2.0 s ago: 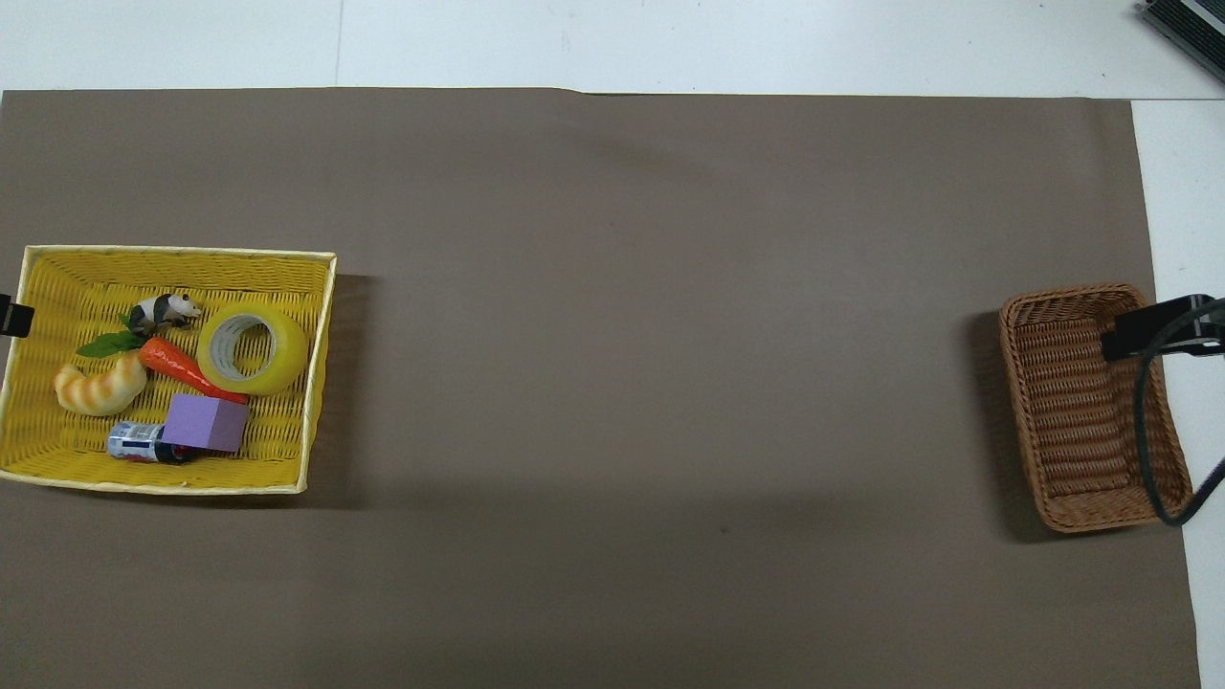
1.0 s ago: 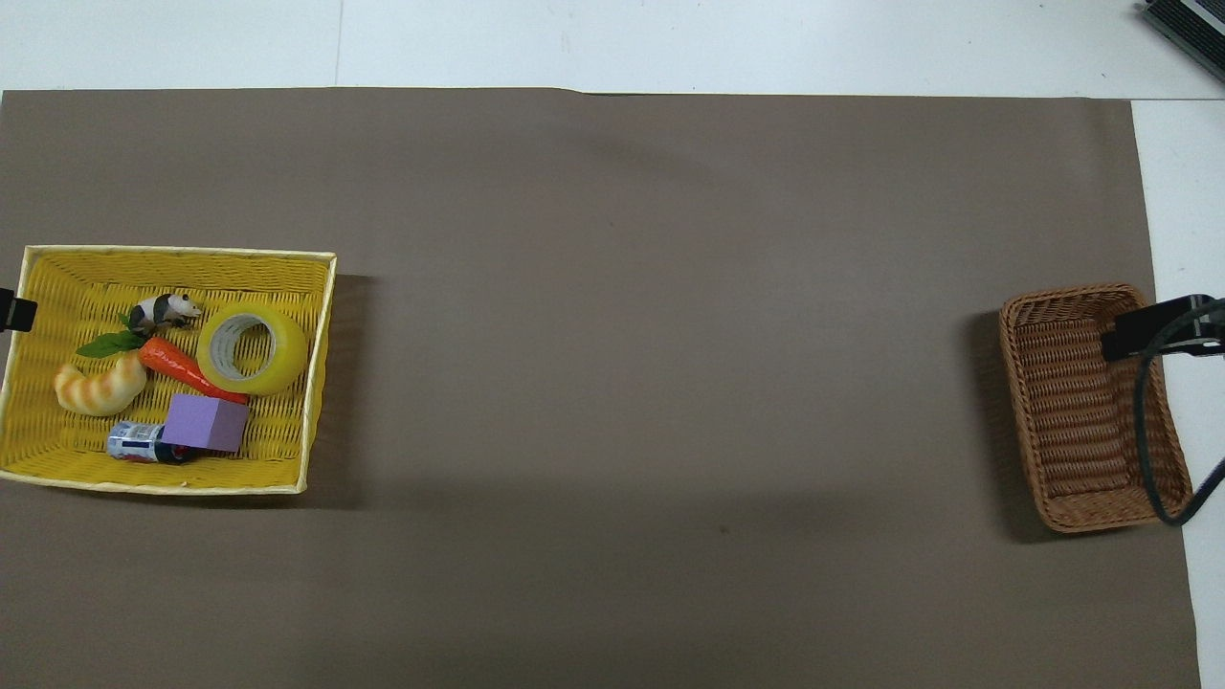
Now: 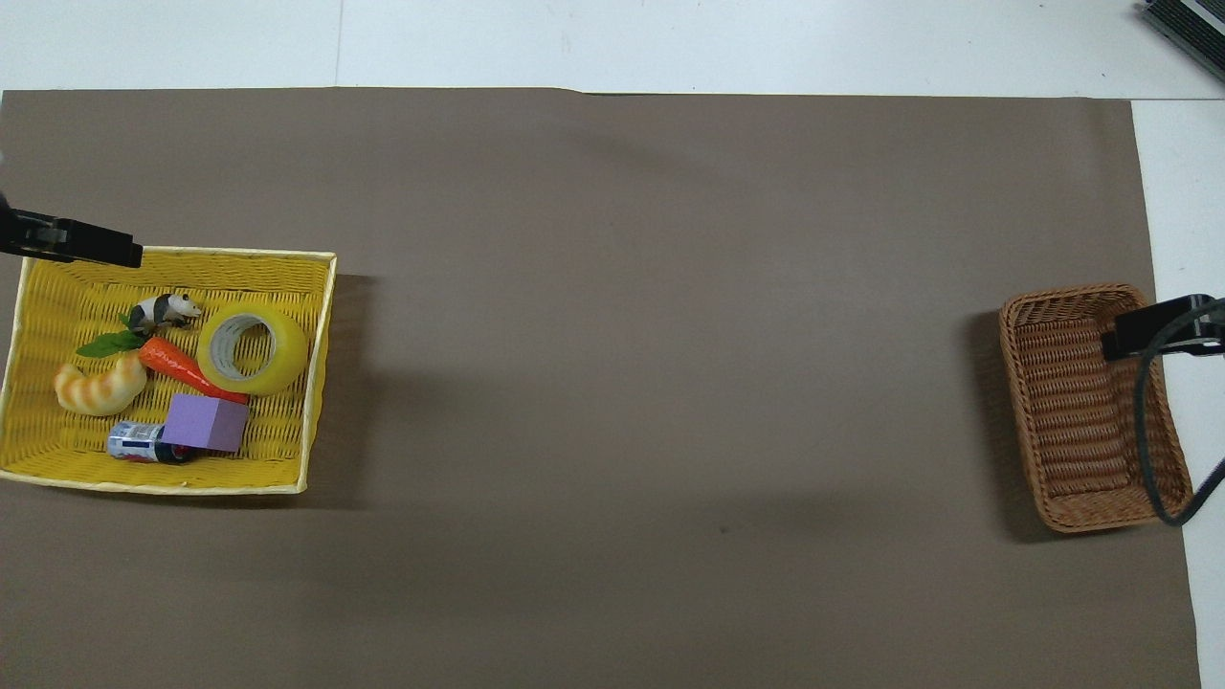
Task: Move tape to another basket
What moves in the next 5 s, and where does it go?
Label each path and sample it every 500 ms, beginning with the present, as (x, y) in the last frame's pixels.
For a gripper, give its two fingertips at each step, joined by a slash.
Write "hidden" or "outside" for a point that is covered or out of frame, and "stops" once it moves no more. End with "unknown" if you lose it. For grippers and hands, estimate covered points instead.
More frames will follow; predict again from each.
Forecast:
yellow tape roll: (253, 348) (253, 348) (253, 348) (253, 348) (256, 358) (238, 330) (243, 311) (284, 298) (310, 299) (324, 307) (374, 335)
robot's left gripper: (129, 254)/(35, 243) (202, 289)/(127, 274) (234, 345)/(168, 331) (244, 354)/(191, 344) (228, 356)/(212, 353) (206, 321)/(190, 318) (197, 298)/(180, 294) (263, 292)/(247, 289) (280, 294)/(264, 291) (302, 307)/(287, 304) (342, 327)/(326, 324)
robot's right gripper: outside/(1115, 345) outside/(1115, 345) outside/(1115, 345) outside/(1115, 345) (1221, 344)/(1107, 346) (1120, 330)/(1027, 329) (1002, 318)/(934, 308) (853, 311)/(792, 301) (717, 322)/(655, 311) (657, 340)/(594, 331) (639, 361)/(575, 358)

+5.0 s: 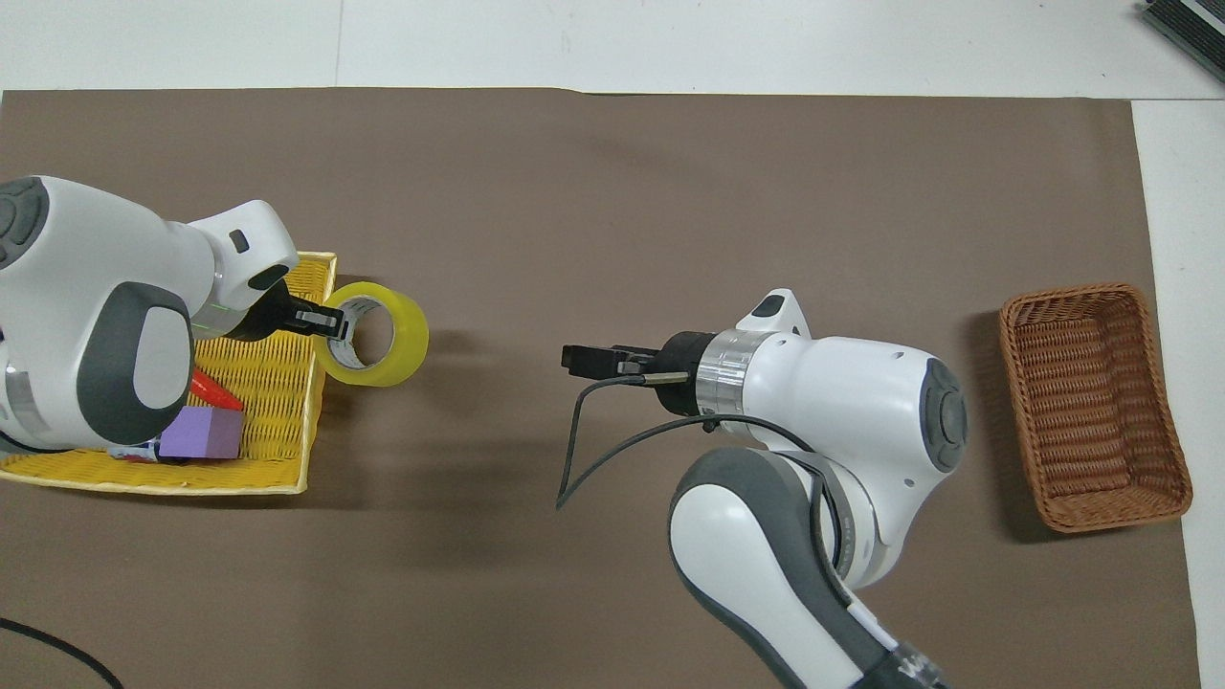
yellow tape roll: (371, 335) (419, 343) (468, 355) (561, 372) (602, 378) (610, 376) (614, 375) (616, 387) (631, 395) (723, 389) (912, 367)
robot's left gripper: (340, 327)/(325, 324) (387, 337)/(372, 334) (490, 360)/(473, 359) (539, 368)/(522, 368) (567, 375)/(549, 375) (580, 373)/(562, 373) (582, 372)/(565, 373) (587, 371)/(556, 373) (552, 330)/(475, 337) (400, 288)/(319, 274) (271, 265)/(169, 238)
robot's right gripper: (639, 360)/(575, 356) (645, 368)/(581, 368) (657, 367)/(593, 371) (674, 368)/(612, 374) (676, 369)/(613, 379) (654, 373)/(630, 375) (642, 373)/(641, 373) (642, 391)/(642, 391) (653, 399)/(653, 399) (771, 377)/(771, 377) (919, 355)/(919, 355)

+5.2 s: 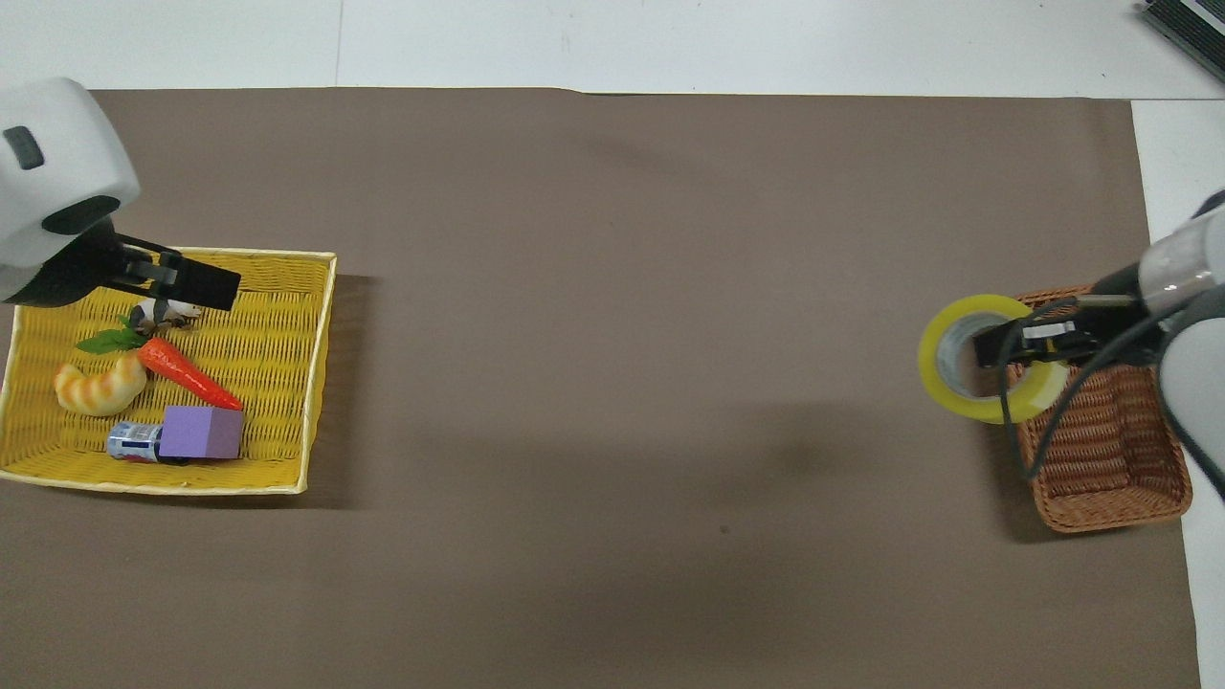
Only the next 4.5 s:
yellow tape roll: (993, 358) (1135, 387) (1141, 411) (1127, 426) (1110, 421) (1115, 424) (1133, 436) stops
robot's left gripper: (225, 287)/(113, 258) (121, 300)/(2, 266) stops
robot's right gripper: (1014, 360)/(1014, 360) (1165, 392)/(1165, 392) (1170, 415)/(1170, 415) (1184, 435)/(1182, 435) (1172, 420)/(1117, 417) (1209, 401)/(1123, 397) (1204, 323)/(1113, 323) (1172, 276)/(1073, 274) outside/(1118, 290) outside/(1116, 296)

